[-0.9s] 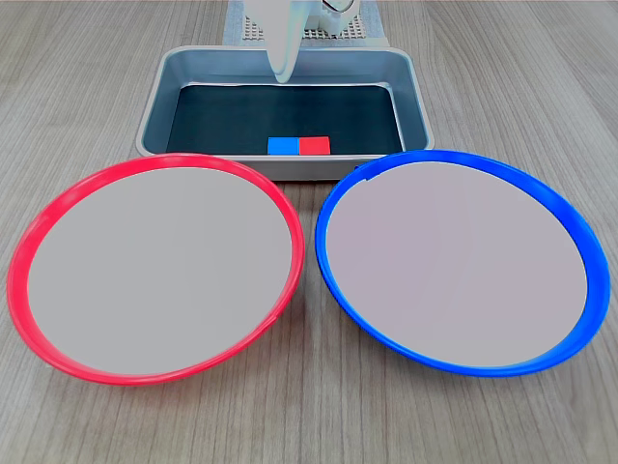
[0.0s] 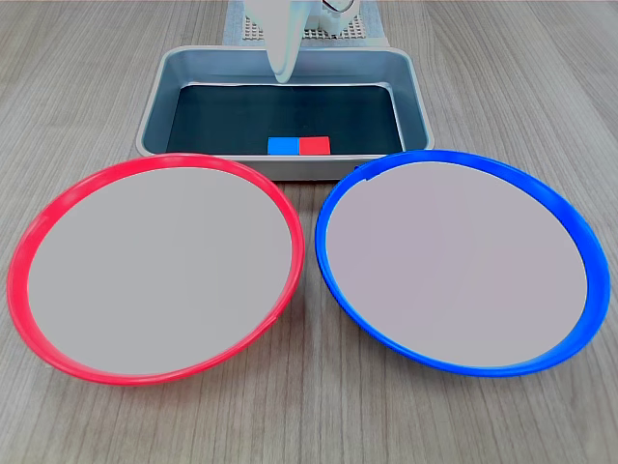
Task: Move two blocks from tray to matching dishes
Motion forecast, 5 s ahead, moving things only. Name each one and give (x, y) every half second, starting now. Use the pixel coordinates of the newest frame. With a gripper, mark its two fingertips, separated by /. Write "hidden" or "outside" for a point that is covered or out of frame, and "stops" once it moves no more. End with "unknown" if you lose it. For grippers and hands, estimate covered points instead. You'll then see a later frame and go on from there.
red block: (314, 154) (314, 154) (314, 154) (314, 154) (315, 150) (319, 132) (321, 121) (320, 120) (266, 182) (212, 245) (200, 266)
white robot gripper: (280, 81)/(285, 82) (278, 66)/(282, 67) (277, 72)/(282, 73) (287, 143)/(293, 145) (304, 146)/(313, 145) (298, 116)/(308, 115) (294, 103)/(315, 105) (292, 118)/(338, 128) (246, 180)/(282, 196) (200, 242)/(227, 264) (219, 166)/(273, 181)

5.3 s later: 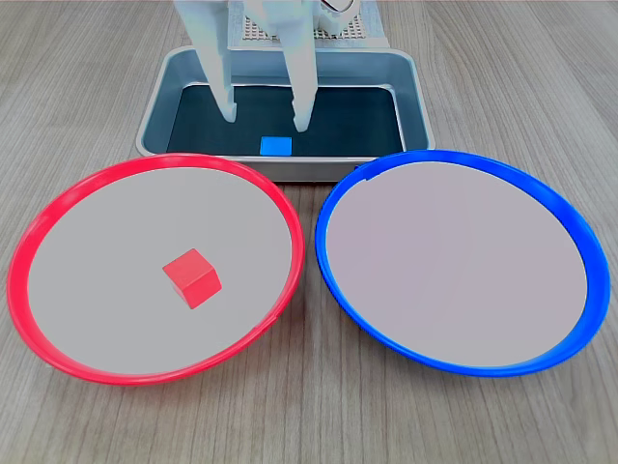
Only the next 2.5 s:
blue block: (276, 154) (295, 117) (373, 157) (449, 255) (470, 292) (470, 292)
white robot gripper: (231, 121)/(301, 130) (269, 113)/(323, 118) (355, 156)/(393, 168) (405, 186)/(433, 196) (373, 151)/(390, 154) (315, 102)/(323, 104)

